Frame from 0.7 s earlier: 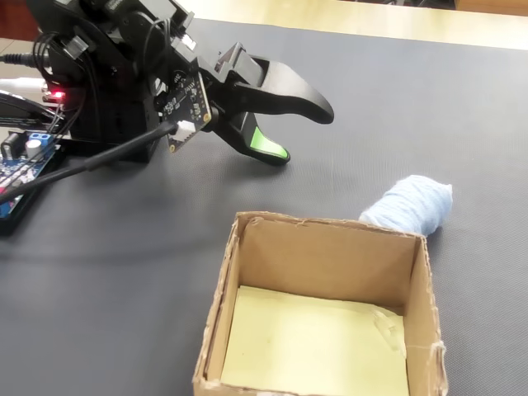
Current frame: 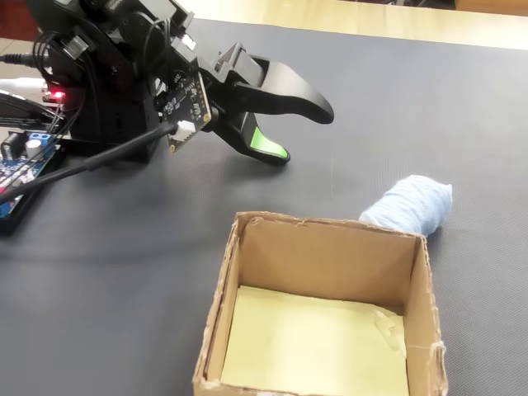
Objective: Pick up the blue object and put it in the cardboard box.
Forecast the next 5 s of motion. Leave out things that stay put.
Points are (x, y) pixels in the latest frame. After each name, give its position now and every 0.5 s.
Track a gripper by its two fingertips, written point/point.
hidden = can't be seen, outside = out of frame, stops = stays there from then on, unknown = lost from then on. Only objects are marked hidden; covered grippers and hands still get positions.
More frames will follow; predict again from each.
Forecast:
light blue yarn spool: (407, 211) (407, 211) (407, 211) (407, 211) (407, 211) (407, 211) (407, 212) (412, 215) (418, 219) (440, 140) (378, 232)
gripper: (327, 141)/(294, 160) (327, 141)/(294, 160) (327, 141)/(294, 160) (328, 141)/(297, 159) (342, 141)/(315, 152) (389, 142)/(354, 148) (409, 210)/(370, 203) (436, 226)/(390, 220) (433, 222)/(409, 223) (480, 141)/(459, 157) (344, 228)/(337, 231)

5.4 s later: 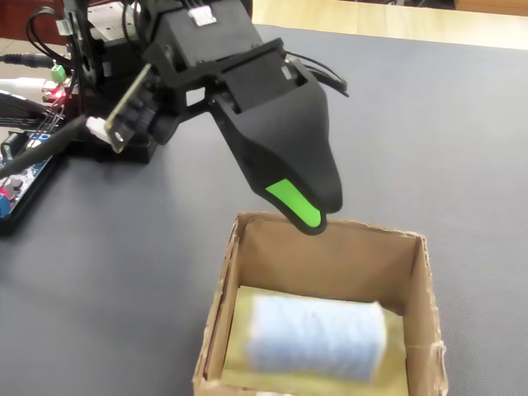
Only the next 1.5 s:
light blue yarn spool: (316, 338) (288, 357) stops
gripper: (347, 227)/(335, 234) (394, 166)/(368, 192) (405, 73)/(375, 112) (348, 111)/(318, 139)

